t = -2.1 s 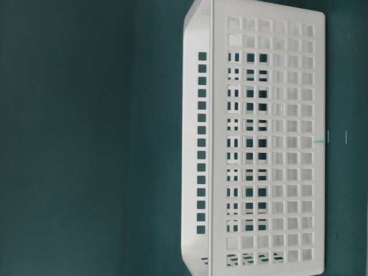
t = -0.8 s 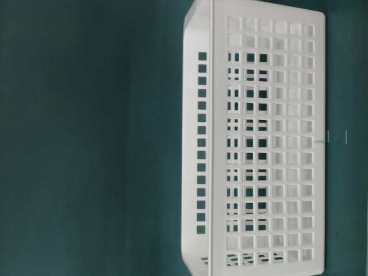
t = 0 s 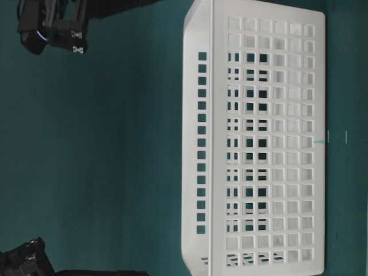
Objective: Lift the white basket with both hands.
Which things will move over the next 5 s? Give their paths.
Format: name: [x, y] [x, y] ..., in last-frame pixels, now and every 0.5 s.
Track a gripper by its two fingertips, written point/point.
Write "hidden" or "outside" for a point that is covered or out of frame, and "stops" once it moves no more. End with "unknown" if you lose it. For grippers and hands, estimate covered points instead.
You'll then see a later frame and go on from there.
white plastic basket: [255, 140] [255, 140] [255, 140] [255, 140] [255, 139] [255, 136] [253, 138] [244, 141] [244, 139] [259, 139] [273, 140]
left gripper: [147, 273]/[148, 275] [153, 265]/[153, 275] [175, 248]/[172, 275] [212, 239]/[208, 275] [235, 242]/[232, 275] [248, 252]/[247, 262] [246, 254]/[245, 263] [236, 260]/[235, 269] [236, 265]/[235, 274] [249, 269]/[248, 275] [262, 273]/[261, 275]
right gripper: [163, 0]/[166, 0] [173, 21]/[175, 0] [200, 36]/[203, 0] [226, 37]/[229, 1] [241, 29]/[243, 5] [249, 21]/[250, 14] [247, 23]/[248, 16] [240, 25]/[240, 18] [240, 18]/[241, 11] [251, 11]/[252, 7] [262, 4]/[263, 3]

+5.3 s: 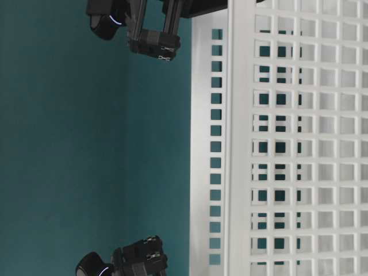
white plastic basket: [282, 140] [286, 140] [291, 140] stops
left gripper: [270, 275]/[269, 275] [282, 275]/[281, 275] [293, 275]/[292, 275] [295, 274]/[294, 275] [299, 273]/[296, 275] [276, 271]/[275, 275] outside outside outside outside outside
right gripper: [269, 0]/[270, 0] [280, 0]/[281, 0] [290, 0]/[292, 0] [292, 0]/[294, 0] [301, 11]/[301, 0] [279, 1]/[279, 0] outside outside outside outside outside

